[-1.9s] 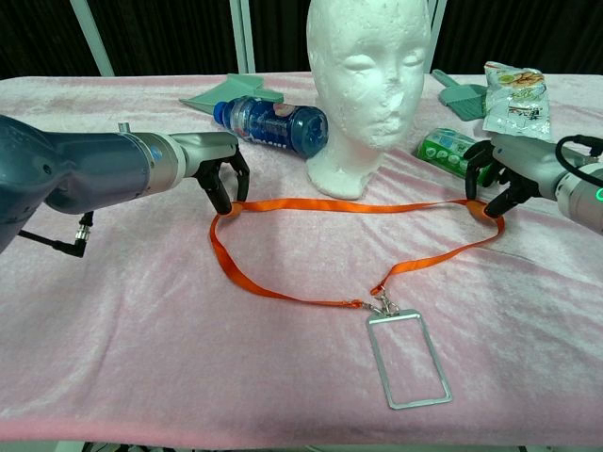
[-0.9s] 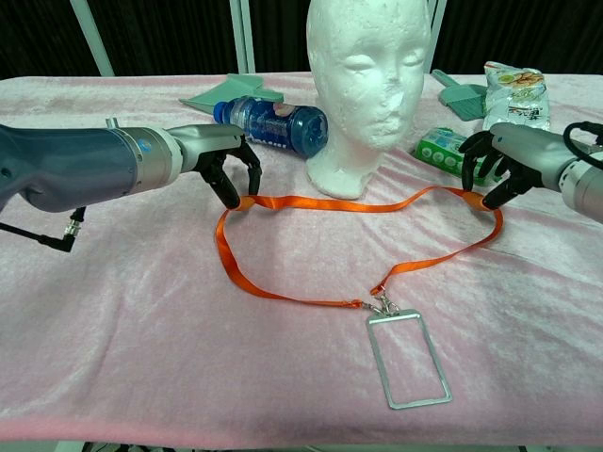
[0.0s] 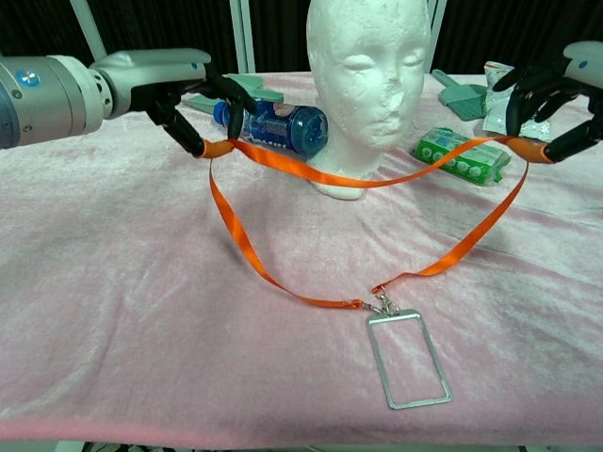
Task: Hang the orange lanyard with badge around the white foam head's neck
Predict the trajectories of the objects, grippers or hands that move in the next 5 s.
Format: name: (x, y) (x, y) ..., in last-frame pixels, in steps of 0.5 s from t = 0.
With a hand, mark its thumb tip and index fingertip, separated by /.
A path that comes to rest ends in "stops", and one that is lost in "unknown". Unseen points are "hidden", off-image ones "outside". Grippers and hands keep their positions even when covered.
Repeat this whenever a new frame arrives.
orange lanyard with badge holder: (364, 247) (371, 193) (363, 104) (366, 94) (356, 94) (351, 96) (354, 110) (352, 138) (351, 153) stops
left robot hand: (233, 145)/(233, 139) (241, 68)/(239, 60) (227, 0)/(226, 0) outside outside (222, 0)/(221, 0) (236, 48)/(230, 44) (251, 81)/(240, 50) (242, 67)/(230, 19) (194, 40)/(179, 0) outside
right robot hand: (508, 142)/(513, 137) (509, 35)/(514, 27) outside outside outside outside (468, 1)/(471, 0) (464, 16)/(465, 0) (483, 4)/(485, 0) outside outside

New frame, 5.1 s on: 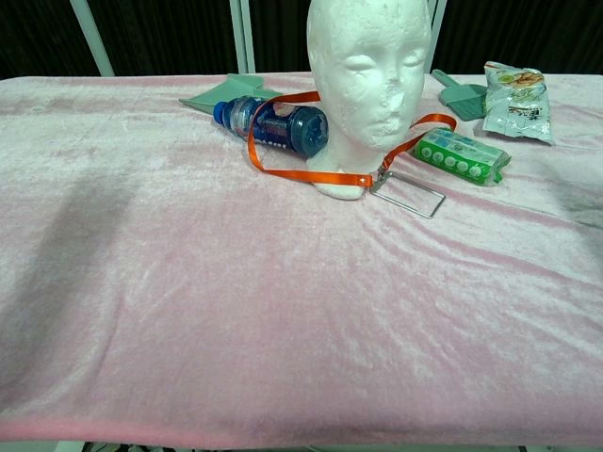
orange lanyard with badge holder: (351, 153) (351, 153) (351, 153) (351, 153) (351, 153) (351, 154) (352, 158) (354, 165) (357, 173) (357, 179) (362, 186)
right robot hand: outside (544, 196)/(513, 184) (471, 186)/(446, 175) (461, 205)/(438, 195) (455, 215)/(430, 206) (450, 225)/(425, 214) (452, 241)/(425, 229) (459, 256)/(429, 244) (465, 280)/(431, 264) (464, 292)/(426, 277) (483, 289)/(444, 266)

